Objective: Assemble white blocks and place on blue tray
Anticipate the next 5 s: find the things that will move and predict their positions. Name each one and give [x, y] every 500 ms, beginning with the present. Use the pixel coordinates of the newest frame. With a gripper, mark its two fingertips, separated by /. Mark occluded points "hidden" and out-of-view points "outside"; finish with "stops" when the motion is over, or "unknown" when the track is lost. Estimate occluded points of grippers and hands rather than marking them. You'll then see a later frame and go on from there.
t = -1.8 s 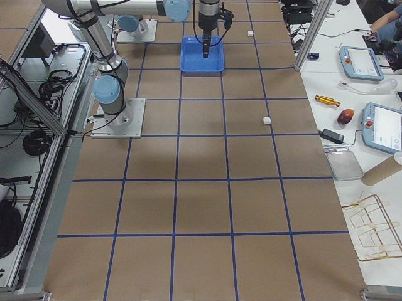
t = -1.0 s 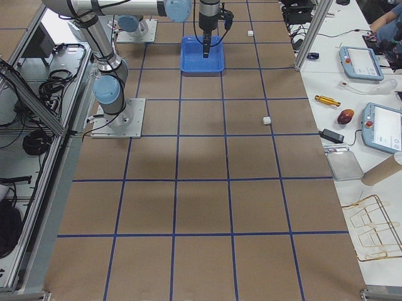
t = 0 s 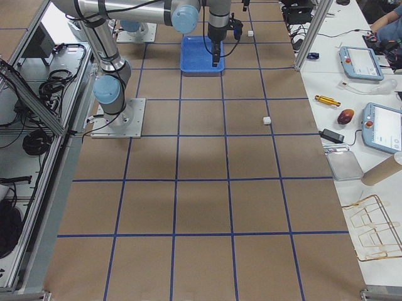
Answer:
white block: [251, 33] [251, 33] [251, 33] [251, 33] [251, 33] [251, 33] [251, 33] [250, 33] [247, 32] [243, 31] [236, 34]
robot's left gripper: [243, 5]/[244, 12] [247, 18]/[248, 26] [248, 28]/[248, 35] [248, 31]/[249, 38] [250, 32]/[250, 36] [250, 33]/[251, 36] [251, 32]/[251, 35] [251, 31]/[251, 34] [249, 30]/[250, 33] [244, 30]/[244, 33] [236, 32]/[236, 35]
robot's right gripper: [214, 53]/[214, 66] [233, 73]/[240, 88] [245, 89]/[259, 101] [251, 107]/[268, 114] [256, 118]/[273, 121] [261, 123]/[277, 125] [261, 124]/[276, 126] [260, 123]/[276, 124] [260, 123]/[275, 122] stops

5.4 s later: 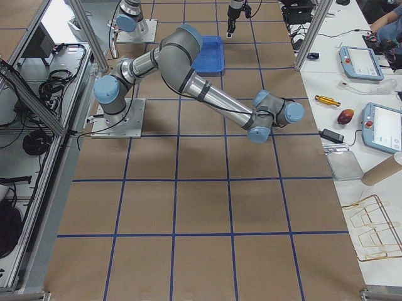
white block: [229, 36] [216, 41] [207, 45] hidden hidden hidden hidden hidden hidden hidden hidden
robot's left gripper: [228, 34]/[229, 37] [213, 39]/[214, 42] [205, 46]/[205, 50] [202, 50]/[202, 54] [200, 52]/[200, 55] [200, 51]/[200, 56] [202, 46]/[203, 53] [202, 41]/[202, 47] [200, 44]/[200, 45] [199, 47]/[199, 47] [200, 49]/[200, 49]
robot's right gripper: [262, 123]/[270, 122] [262, 119]/[268, 119] [257, 105]/[264, 107] [248, 88]/[254, 90] [237, 76]/[243, 78] [221, 70]/[227, 72] [213, 67]/[220, 68] [207, 65]/[213, 66] [203, 62]/[209, 62] stops

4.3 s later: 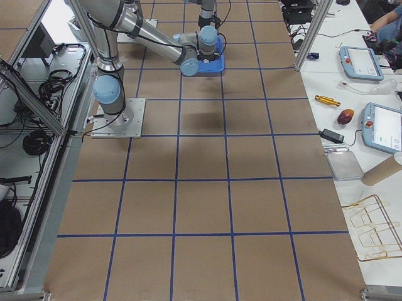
robot's right gripper: [204, 61]/[209, 61] [203, 60]/[209, 60] [202, 61]/[208, 61] [203, 61]/[208, 61] [203, 60]/[209, 60] [203, 58]/[208, 59] [201, 57]/[206, 57] [200, 57]/[205, 57] [198, 58]/[203, 58] stops

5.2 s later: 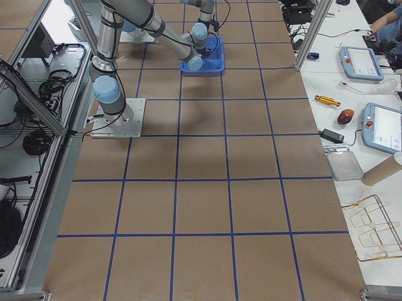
robot's left gripper: [198, 50]/[198, 50] [198, 50]/[198, 50] [199, 50]/[199, 50] [199, 50]/[199, 50] [206, 42]/[206, 43] [213, 25]/[212, 30] outside/[217, 8] outside stops
robot's right gripper: [194, 56]/[204, 57] [195, 52]/[208, 56] [201, 50]/[212, 58] [215, 54]/[222, 67] [222, 50]/[223, 64] [217, 46]/[215, 58] [213, 45]/[210, 58] [210, 46]/[207, 59] stops

